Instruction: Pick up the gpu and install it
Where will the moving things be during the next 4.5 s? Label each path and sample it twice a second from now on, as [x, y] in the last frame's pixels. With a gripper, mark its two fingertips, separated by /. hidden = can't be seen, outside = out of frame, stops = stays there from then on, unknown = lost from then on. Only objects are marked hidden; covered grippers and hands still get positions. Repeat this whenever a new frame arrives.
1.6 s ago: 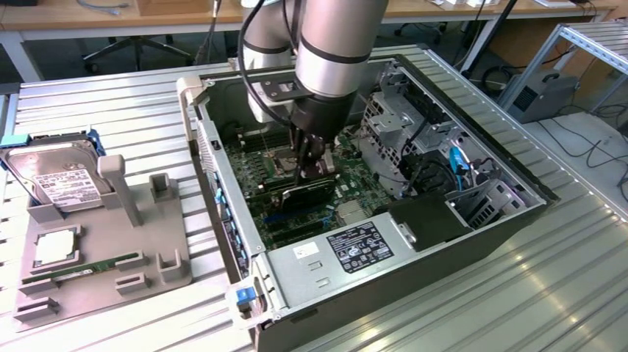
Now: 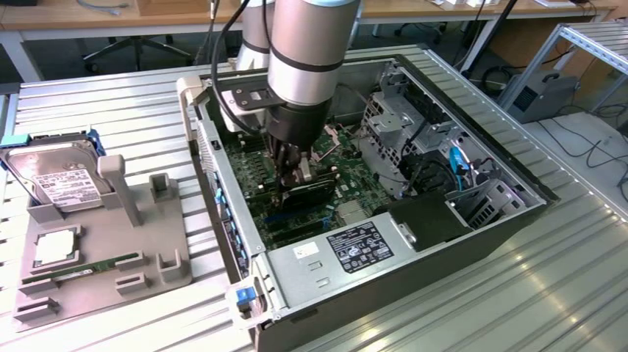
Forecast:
gripper: [282, 188]/[282, 188] [281, 189]/[281, 189] [281, 189]/[281, 190] [281, 190]/[281, 190] [281, 191]/[281, 191] [281, 191]/[281, 191] [283, 188]/[283, 188] [288, 186]/[288, 187] [295, 184]/[295, 185] [303, 182]/[303, 183]

